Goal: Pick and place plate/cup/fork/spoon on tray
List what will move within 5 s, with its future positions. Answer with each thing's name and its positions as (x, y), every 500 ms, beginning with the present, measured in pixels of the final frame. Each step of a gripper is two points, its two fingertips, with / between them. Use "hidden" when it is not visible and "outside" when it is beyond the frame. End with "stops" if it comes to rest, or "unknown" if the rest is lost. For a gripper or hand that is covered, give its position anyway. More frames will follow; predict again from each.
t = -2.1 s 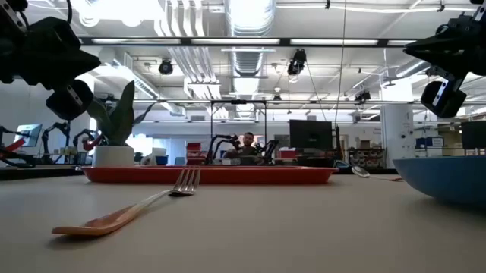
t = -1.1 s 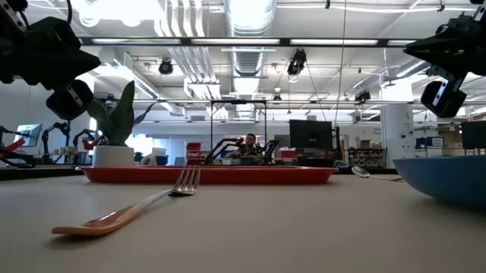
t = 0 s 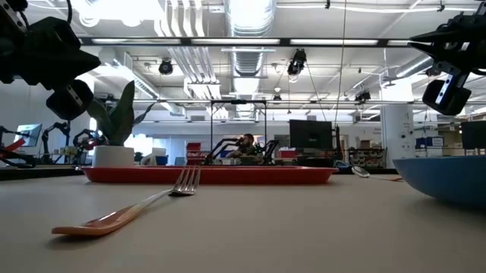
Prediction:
robot's left gripper: (96, 63)/(96, 63) (99, 46)/(99, 46) outside outside outside outside outside outside stops
robot's right gripper: (408, 73)/(408, 74) (392, 58)/(392, 58) (394, 22)/(393, 24) outside (375, 16)/(380, 24) (372, 77)/(381, 83) (360, 155)/(369, 157) (375, 156)/(381, 154) (388, 173)/(396, 172) (360, 172)/(368, 174) (370, 182)/(377, 183)

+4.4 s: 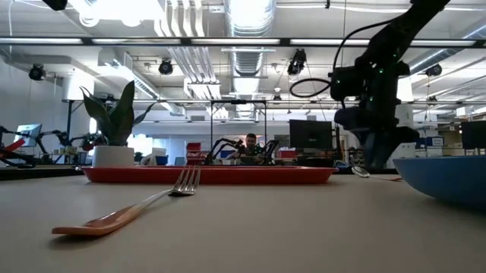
robot's right gripper: (364, 174)/(373, 176) (365, 181)/(372, 183) (357, 166)/(363, 167) (370, 169)/(377, 169) (374, 172)/(381, 173) (373, 180)/(380, 182) (371, 184)/(377, 185) (371, 169)/(377, 170) (377, 170)/(383, 170) (379, 178)/(386, 179) (375, 180)/(381, 180)

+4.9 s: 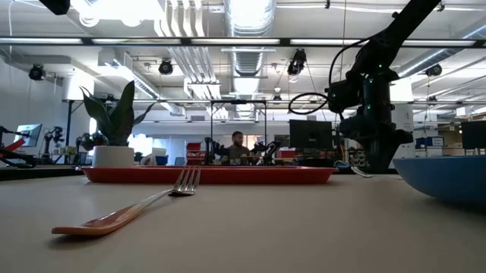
metal spoon with orange handle: (376, 174) (376, 174) (374, 173) (363, 166) (353, 158) (332, 143) (305, 131) (293, 146) (289, 161) (289, 165) (289, 168)
robot's right gripper: (374, 179)/(380, 180) (379, 184)/(385, 184) (376, 185)/(382, 186) (386, 191)/(387, 191) (377, 185)/(377, 185) (331, 151)/(331, 151) (303, 134)/(303, 134) (289, 162)/(289, 162) (294, 171)/(294, 171) (299, 178)/(299, 178) (290, 176)/(291, 176)

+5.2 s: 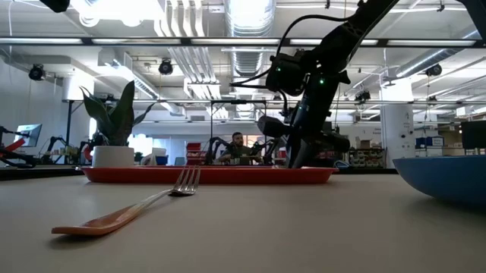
robot's right gripper: (289, 177)/(293, 178) (266, 140)/(272, 142) (330, 98)/(334, 99) (308, 88)/(314, 92) (259, 78)/(266, 87) (223, 131)/(232, 142) (197, 148)/(209, 163) (194, 144)/(209, 160) (190, 177)/(206, 190) (180, 181)/(196, 194) (175, 191)/(188, 201)

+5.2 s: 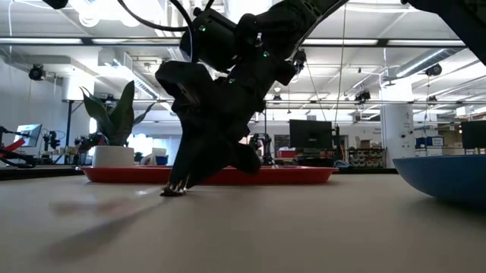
metal fork with orange handle: (120, 199) (85, 206) (196, 83) (240, 86) (252, 88) (262, 107) (265, 132) (268, 157) (263, 162) (267, 168) (265, 168)
robot's right gripper: (180, 199)/(183, 201) (178, 174)/(178, 175) (231, 61)/(231, 61) (256, 65)/(256, 65) (263, 73)/(263, 73) (262, 99)/(262, 99) (266, 126)/(266, 126) (263, 152)/(263, 152) (258, 156)/(258, 156) (266, 164)/(266, 164) (264, 164)/(264, 164)

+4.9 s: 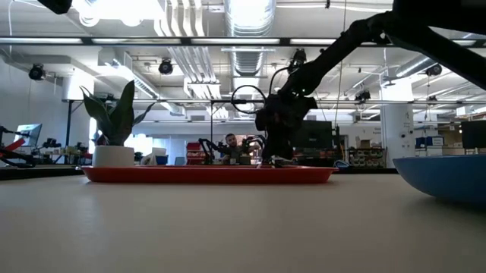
robot's right gripper: (265, 163)/(265, 164) (264, 165)/(264, 165) (265, 165)/(266, 168) (246, 141)/(246, 144) (241, 153)/(241, 153) (244, 166)/(244, 166) (256, 175)/(256, 175) (243, 173)/(243, 173) (237, 189)/(237, 189) (249, 187)/(249, 187) (247, 169)/(247, 169)

